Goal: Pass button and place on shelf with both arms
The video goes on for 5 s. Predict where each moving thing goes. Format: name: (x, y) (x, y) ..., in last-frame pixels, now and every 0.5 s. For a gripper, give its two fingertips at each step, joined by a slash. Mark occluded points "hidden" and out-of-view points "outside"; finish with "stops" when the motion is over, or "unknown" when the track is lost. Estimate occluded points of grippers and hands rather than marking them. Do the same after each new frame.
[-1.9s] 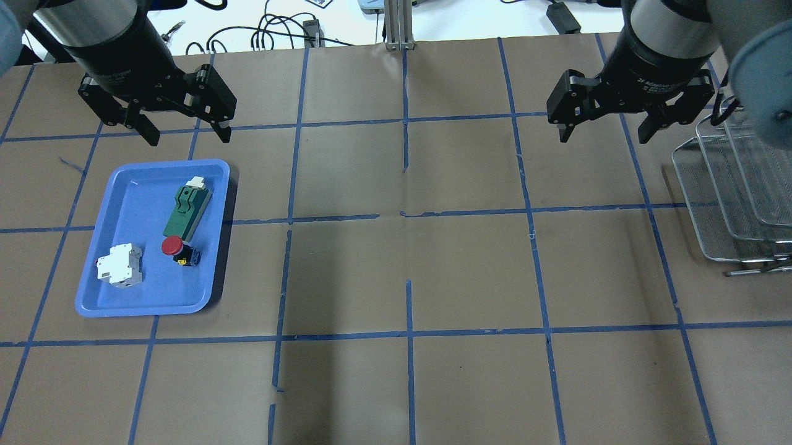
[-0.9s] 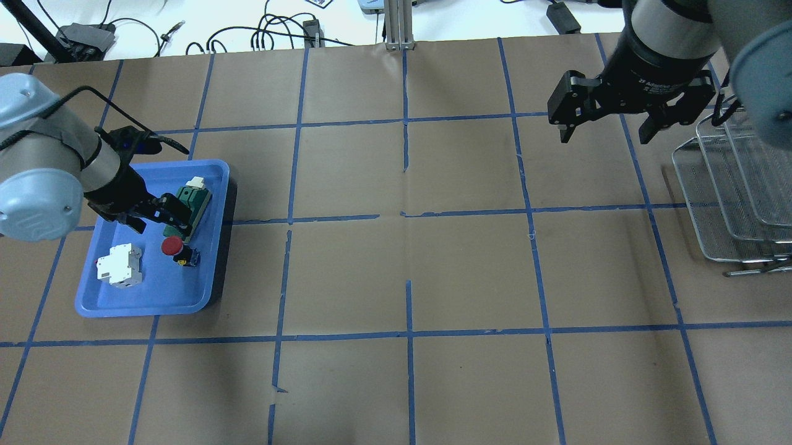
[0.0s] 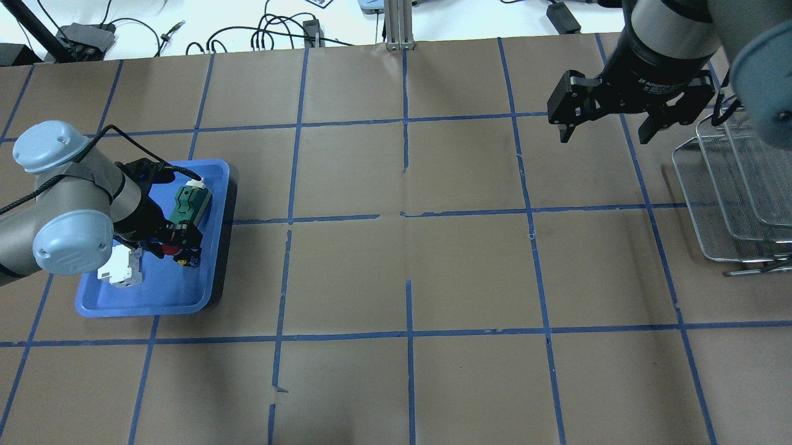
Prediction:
red push button: (179, 251) (176, 247) (173, 243) (171, 240) (227, 203) (337, 150) (451, 117) (476, 120) (482, 122) stops
robot's left gripper: (163, 256)/(197, 255) (168, 250)/(190, 250) (169, 246)/(188, 246) (159, 235)/(179, 235) (199, 206)/(217, 199) (325, 154)/(336, 138) (446, 121)/(449, 98) (471, 128)/(472, 106) (473, 129)/(474, 108) stops
robot's right gripper: (567, 137)/(640, 138) (567, 137)/(640, 138) (567, 137)/(640, 138) (576, 129)/(649, 131) (643, 107)/(721, 107) (735, 92)/outside (693, 84)/(758, 106) (643, 73)/(682, 116) (622, 54)/(633, 108) (590, 96)/(593, 148) (538, 89)/(540, 146)

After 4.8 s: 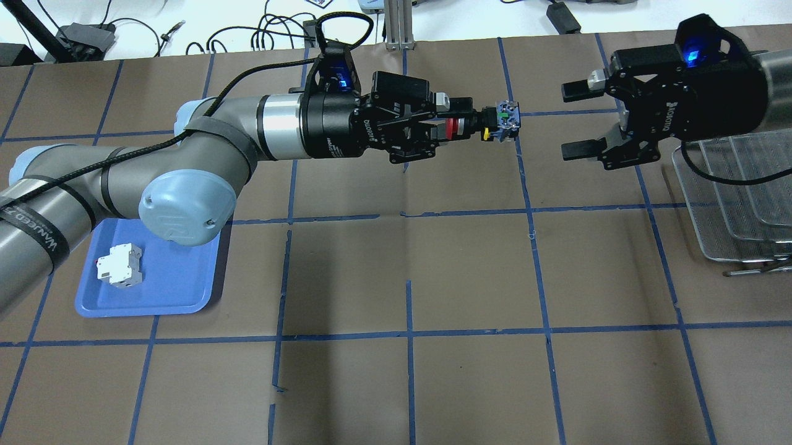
red push button: (484, 124) (484, 126) (484, 126) (484, 126) (485, 125) (485, 125) (526, 134) (606, 151) (726, 151) (779, 138) hidden
robot's left gripper: (474, 130)/(475, 109) (475, 133)/(476, 112) (475, 133)/(476, 112) (475, 133)/(477, 112) (476, 132)/(478, 112) (469, 139)/(470, 94) (439, 135)/(450, 86) (350, 123)/(372, 81) (263, 148)/(304, 125) (173, 127)/(231, 115) (176, 123)/(242, 120)
robot's right gripper: (561, 96)/(563, 150) (526, 84)/(527, 141) (513, 82)/(514, 138) (503, 104)/(505, 137) (502, 113)/(503, 133) (503, 113)/(505, 133) (520, 115)/(523, 133) (616, 137)/(622, 147) (738, 144)/(754, 141) outside outside

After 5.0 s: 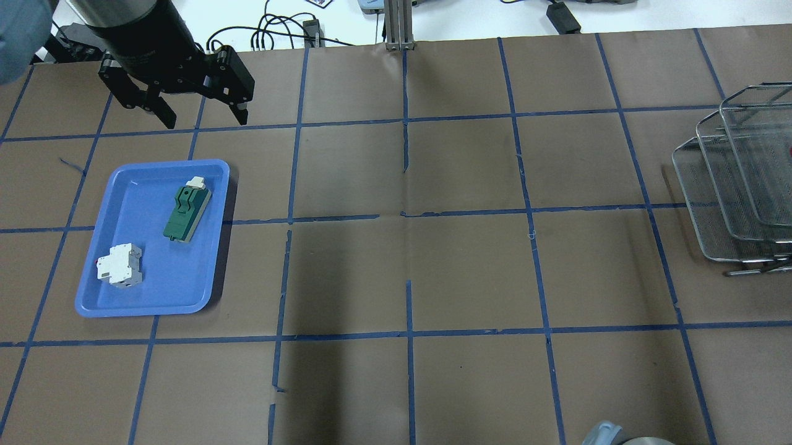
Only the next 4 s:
robot's right gripper: outside outside outside outside (781, 150)/outside (658, 144)/(725, 123) (573, 150)/(647, 144) (561, 136)/(637, 135) (561, 128)/(637, 129)

